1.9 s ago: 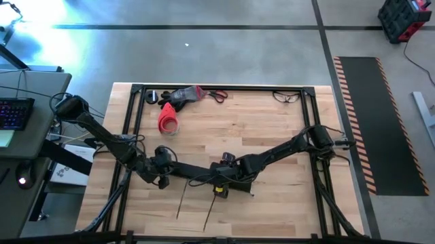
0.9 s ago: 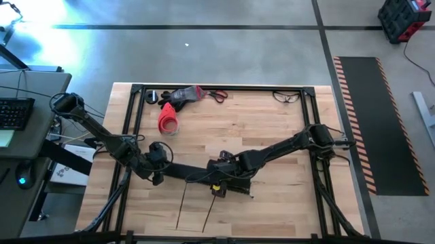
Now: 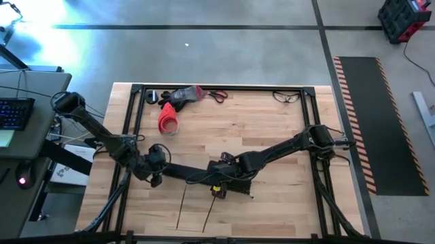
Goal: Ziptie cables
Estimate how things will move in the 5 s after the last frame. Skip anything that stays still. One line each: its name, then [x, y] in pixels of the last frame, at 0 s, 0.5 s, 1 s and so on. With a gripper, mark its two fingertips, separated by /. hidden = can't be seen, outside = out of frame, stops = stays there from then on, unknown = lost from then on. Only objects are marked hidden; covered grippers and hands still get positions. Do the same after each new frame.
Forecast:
black cable duct cover: [207, 177] [207, 175] [209, 173] [210, 170] [211, 168] [211, 164] [211, 160] [214, 159] [215, 156] [215, 151] [215, 144]
black zip tie: [211, 209] [212, 203] [211, 205] [211, 208] [210, 210] [212, 205] [214, 200] [215, 207] [216, 208] [218, 208] [220, 209]
robot's left gripper: [171, 168]/[171, 168] [171, 169]/[171, 169] [174, 169]/[174, 169] [175, 168]/[175, 168] [195, 156]/[195, 157] [196, 157]/[195, 160] [197, 158]/[197, 158] [200, 151]/[200, 151] [201, 149]/[201, 149] [203, 150]/[203, 150] [199, 139]/[200, 143]
robot's right gripper: [211, 183]/[214, 174] [211, 179]/[212, 176] [215, 185]/[215, 178] [238, 161]/[241, 149] [241, 156]/[245, 146] [236, 156]/[240, 145] [236, 158]/[241, 149] [234, 156]/[239, 147] [233, 160]/[236, 151] [234, 155]/[234, 153] [235, 147]/[236, 144]

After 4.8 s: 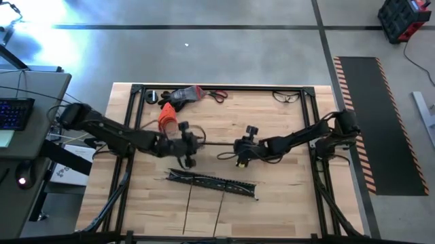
black cable duct cover: [215, 144] [216, 144] [217, 144] [217, 145] [217, 150] [217, 155] [214, 167] [209, 174] [209, 177] stops
robot's left gripper: [204, 140]/[205, 143] [198, 144]/[199, 148] [197, 148]/[197, 150] [194, 151]/[194, 153] [194, 153]/[194, 155] [188, 155]/[188, 155] [176, 159]/[176, 159] [170, 159]/[170, 159] [170, 162]/[170, 162] stops
robot's right gripper: [235, 143]/[235, 141] [238, 150]/[238, 146] [228, 155]/[227, 147] [223, 151]/[222, 138] [223, 152]/[222, 144] [221, 149]/[223, 141] [207, 168]/[210, 159] [200, 178]/[203, 168] [203, 180]/[205, 171] stops

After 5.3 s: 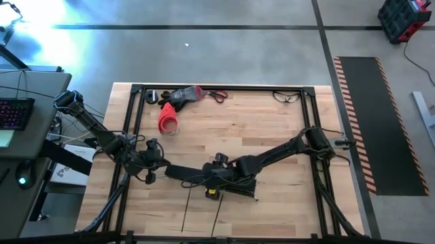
black cable duct cover: [211, 178] [211, 178] [211, 180] [212, 182] [214, 184] [215, 186] [216, 186] [217, 184] [217, 181] [217, 175] [217, 168]
black slotted duct with cables: [211, 182] [211, 182] [212, 183] [212, 184] [214, 186] [215, 188] [216, 188] [217, 185] [217, 182] [217, 176] [217, 170]
black zip tie: [186, 207] [186, 207] [187, 208] [190, 208] [193, 209] [195, 210] [197, 211] [200, 211] [200, 208] [201, 201] [201, 195]
black zip tie: [218, 211] [218, 211] [219, 211] [220, 212] [221, 213] [223, 214] [225, 214] [225, 213] [226, 210] [227, 204] [228, 197]
robot's left gripper: [170, 164]/[170, 164] [171, 168]/[171, 168] [172, 173]/[172, 173] [173, 175]/[173, 175] [174, 174]/[174, 174] [184, 175]/[184, 175] [190, 186]/[190, 186] [190, 186]/[190, 186] [191, 185]/[191, 185] [192, 184]/[192, 184] [196, 173]/[196, 173]
robot's right gripper: [204, 182]/[207, 172] [205, 184]/[207, 174] [205, 184]/[208, 175] [206, 185]/[208, 176] [207, 189]/[210, 180] [207, 190]/[210, 181] [210, 190]/[212, 181] [209, 184]/[212, 168] [245, 183]/[247, 178] [247, 185]/[247, 185] [248, 168]/[248, 168]

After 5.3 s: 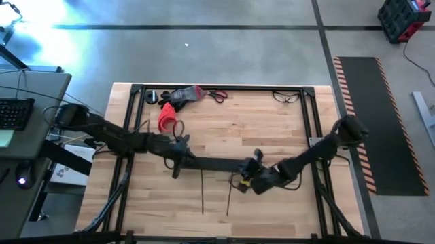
black cable duct cover: [217, 164] [216, 163] [216, 162] [216, 162] [216, 161] [215, 161] [214, 161] [214, 160] [215, 158] [215, 156] [214, 154]
black slotted duct with cables: [217, 166] [216, 165] [216, 164] [216, 164] [216, 163] [215, 163] [214, 163] [214, 162] [215, 160] [215, 158] [214, 156]
black zip tie: [229, 193] [227, 192] [227, 191] [226, 190] [226, 190] [225, 189] [224, 189] [225, 188] [226, 186] [227, 183] [228, 180]
robot's left gripper: [201, 163]/[201, 163] [201, 170]/[201, 170] [189, 159]/[189, 159] [182, 159]/[182, 159] [168, 150]/[168, 150] [179, 159]/[179, 159] [174, 156]/[174, 156] [175, 157]/[175, 157] [172, 156]/[172, 156] [171, 157]/[171, 157] [173, 152]/[173, 152]
robot's right gripper: [235, 164]/[235, 164] [220, 166]/[220, 166] [234, 157]/[234, 157] [241, 161]/[241, 161] [266, 164]/[266, 164] [260, 169]/[260, 169] [264, 166]/[264, 166] [256, 162]/[256, 162] [258, 158]/[258, 158] [258, 153]/[258, 153] [248, 157]/[248, 157]

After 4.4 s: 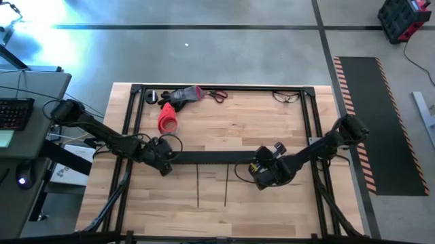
robot's left gripper: [172, 157]/[172, 157] [171, 153]/[171, 153] [179, 150]/[179, 150] [183, 150]/[183, 150] [179, 130]/[179, 130] [173, 121]/[173, 121] [170, 131]/[170, 131] [172, 136]/[172, 136] stops
robot's right gripper: [257, 153]/[257, 153] [253, 155]/[253, 155] [236, 153]/[236, 153] [236, 148]/[236, 148] [266, 134]/[266, 134] [274, 134]/[274, 134] [274, 135]/[274, 135] [274, 130]/[274, 130] [273, 132]/[273, 132] [274, 140]/[274, 140] [274, 142]/[274, 142]

